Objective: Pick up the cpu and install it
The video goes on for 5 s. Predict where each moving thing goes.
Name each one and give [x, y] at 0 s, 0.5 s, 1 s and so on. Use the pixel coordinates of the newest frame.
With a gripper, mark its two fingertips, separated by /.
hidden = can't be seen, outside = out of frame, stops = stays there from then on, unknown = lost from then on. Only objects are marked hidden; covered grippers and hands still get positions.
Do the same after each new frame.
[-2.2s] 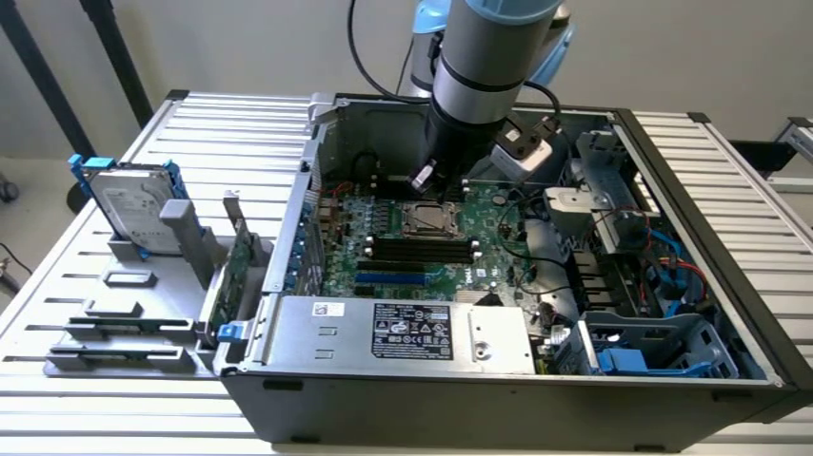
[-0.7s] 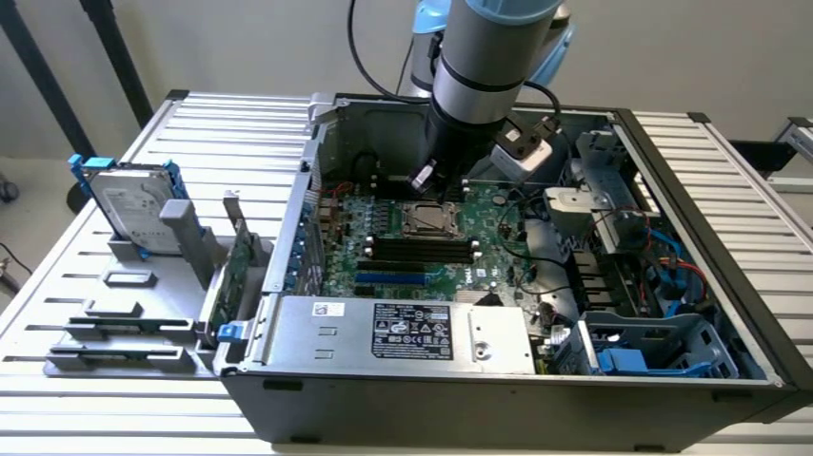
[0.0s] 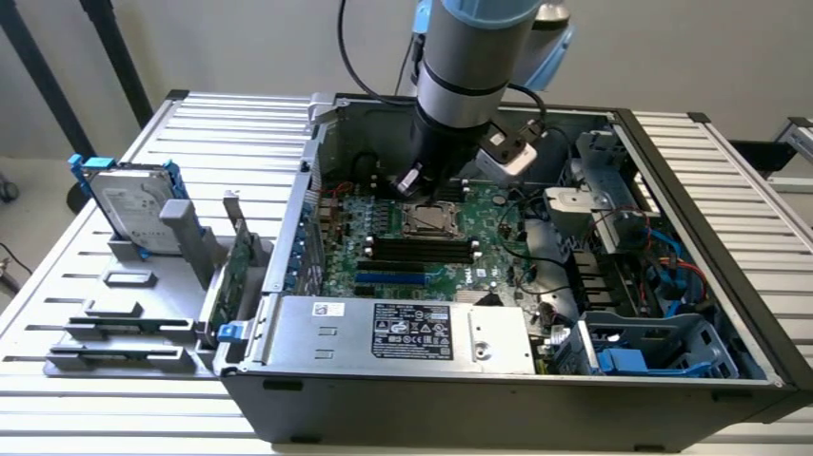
metal CPU socket lever: [441, 217] [435, 221] [431, 224] [430, 225] [429, 227] [428, 227] stops
gripper: [429, 203]/[429, 203] [417, 210]/[417, 210] [412, 215]/[412, 215] [410, 219]/[410, 219] [406, 219]/[406, 219] [405, 219]/[405, 219] [403, 222]/[404, 222] [400, 225]/[401, 225] stops

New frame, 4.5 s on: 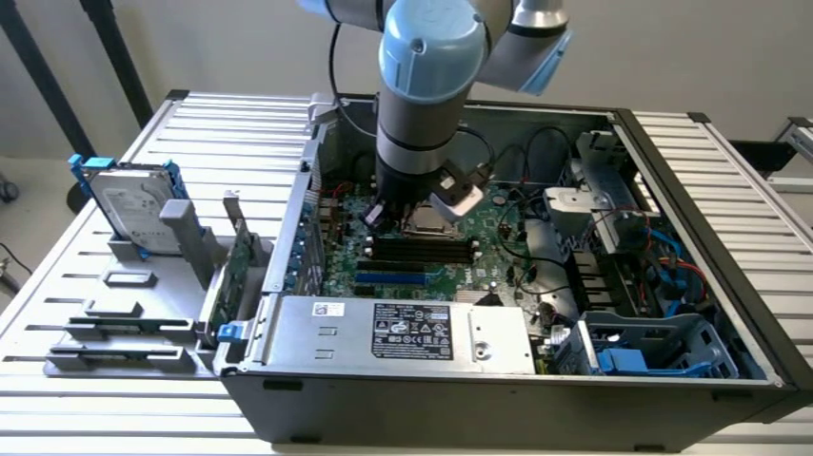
gripper: [399, 230]/[399, 229] [399, 231]/[399, 231] [398, 231]/[399, 231] [398, 231]/[398, 231] [398, 232]/[398, 232] [398, 232]/[398, 232] [398, 233]/[398, 233] [397, 232]/[398, 232] [397, 224]/[398, 224] [397, 212]/[397, 212] [396, 205]/[396, 205]

